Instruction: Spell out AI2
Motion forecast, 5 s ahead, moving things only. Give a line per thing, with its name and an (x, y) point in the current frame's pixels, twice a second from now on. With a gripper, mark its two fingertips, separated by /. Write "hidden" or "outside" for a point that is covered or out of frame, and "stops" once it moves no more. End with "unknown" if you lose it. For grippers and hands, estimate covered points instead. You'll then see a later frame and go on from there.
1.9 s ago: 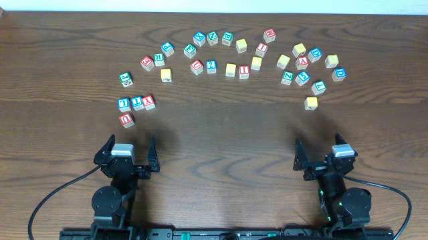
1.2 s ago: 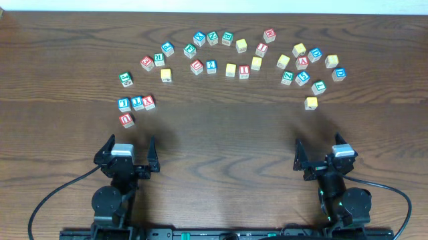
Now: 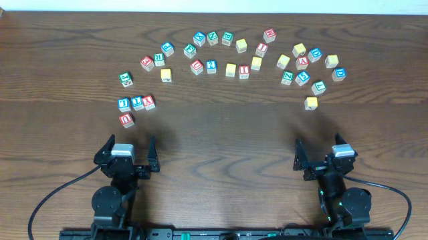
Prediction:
robot's left gripper: (114, 135)/(151, 137) (114, 135)/(151, 137) (114, 135)/(151, 137) (115, 136)/(152, 137) (113, 127)/(150, 129) (116, 77)/(155, 83) (123, 56)/(160, 62) (131, 62)/(166, 68) stops
robot's right gripper: (298, 139)/(333, 134) (298, 139)/(333, 134) (298, 139)/(333, 134) (298, 139)/(333, 134) (298, 139)/(333, 134) (298, 139)/(333, 134) (298, 139)/(333, 134) (306, 134)/(342, 132) (326, 120)/(366, 122) (333, 49)/(374, 49) (319, 22)/(353, 20)

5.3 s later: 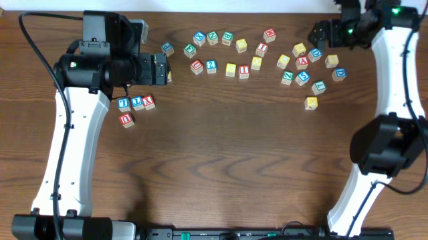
red letter A block: (302, 63) (302, 63) (302, 63) hidden hidden hidden hidden hidden hidden (235, 88) hidden
robot's right gripper: (308, 39)/(338, 37) (300, 52)/(323, 49) (297, 55)/(314, 51) (295, 67)/(310, 64) (295, 64)/(309, 62) (298, 62)/(307, 61) (300, 63)/(305, 62) (306, 50)/(313, 50) (276, 63)/(281, 62) (228, 89)/(234, 88) (212, 105)/(219, 105)

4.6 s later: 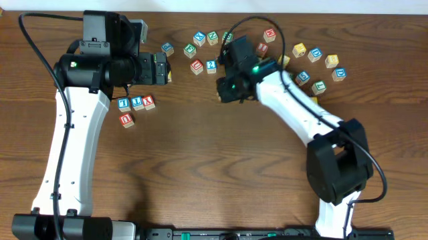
red letter A block: (223, 95) hidden hidden hidden hidden hidden (209, 105) stops
robot's right gripper: (220, 95)/(226, 94) (212, 105)/(219, 105) (201, 107)/(209, 106) (205, 105)/(213, 104) (204, 106)/(214, 106) (205, 108)/(218, 108) (228, 74)/(240, 76) (242, 49)/(252, 49) (239, 61)/(249, 60) (238, 66)/(249, 65) (239, 68)/(250, 67)

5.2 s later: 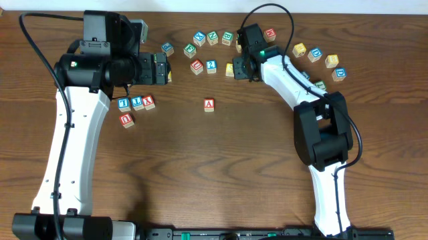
robot's left gripper: (132, 64)/(167, 67) (132, 64)/(167, 67) (132, 64)/(167, 67) (132, 64)/(167, 67) (132, 64)/(167, 67) (132, 64)/(167, 67) (132, 64)/(167, 67) (132, 61)/(167, 64) (132, 54)/(167, 57) (184, 58)/(209, 63) (199, 53)/(219, 58)
robot's right gripper: (240, 70)/(249, 69) (243, 71)/(247, 70) (242, 72)/(247, 72) (228, 95)/(233, 95) (226, 101)/(231, 100) (223, 102)/(228, 101) (221, 102)/(230, 102) (220, 98)/(233, 97) (249, 79)/(261, 81) stops

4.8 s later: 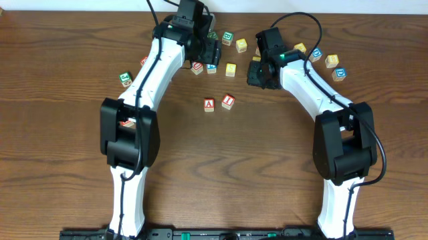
blue number 2 block: (211, 66) (211, 66) (211, 66) hidden hidden hidden (237, 94) (245, 107) hidden hidden hidden
robot's left gripper: (198, 49)/(219, 55) (203, 53)/(223, 59) (206, 48)/(221, 51) (204, 59)/(219, 61) (207, 62)/(215, 63) (206, 64)/(214, 65) (234, 88)/(243, 91) (242, 102)/(250, 104) (237, 99)/(246, 100) (235, 98)/(244, 98) (231, 99)/(245, 99)
robot's right gripper: (252, 78)/(263, 80) (253, 78)/(264, 80) (256, 77)/(265, 79) (268, 52)/(279, 55) (268, 54)/(281, 57) (282, 42)/(296, 47) (312, 37)/(323, 44) (309, 42)/(320, 49) (305, 43)/(316, 49) (299, 44)/(311, 50) (295, 45)/(308, 50)

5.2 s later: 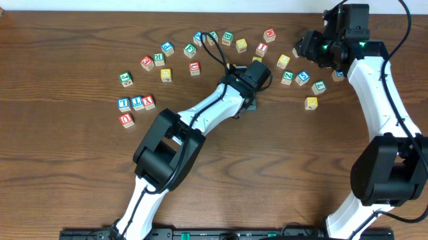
robot's left gripper: (231, 99)/(245, 100) (205, 71)/(221, 71) (161, 78)/(175, 74) (166, 97)/(179, 92) (181, 107)/(193, 102) (185, 107)/(198, 104) (185, 107)/(198, 104) (184, 107)/(196, 104) (184, 106)/(196, 103) (184, 106)/(196, 103) (186, 101)/(194, 100)
robot's right gripper: (296, 45)/(309, 50) (294, 49)/(300, 51) (237, 62)/(237, 62) (225, 84)/(225, 84) (221, 91)/(221, 91) (220, 95)/(220, 95) (218, 92)/(222, 91) (245, 90)/(245, 90) (248, 100)/(248, 100) (238, 101)/(238, 101) (238, 103)/(238, 103)

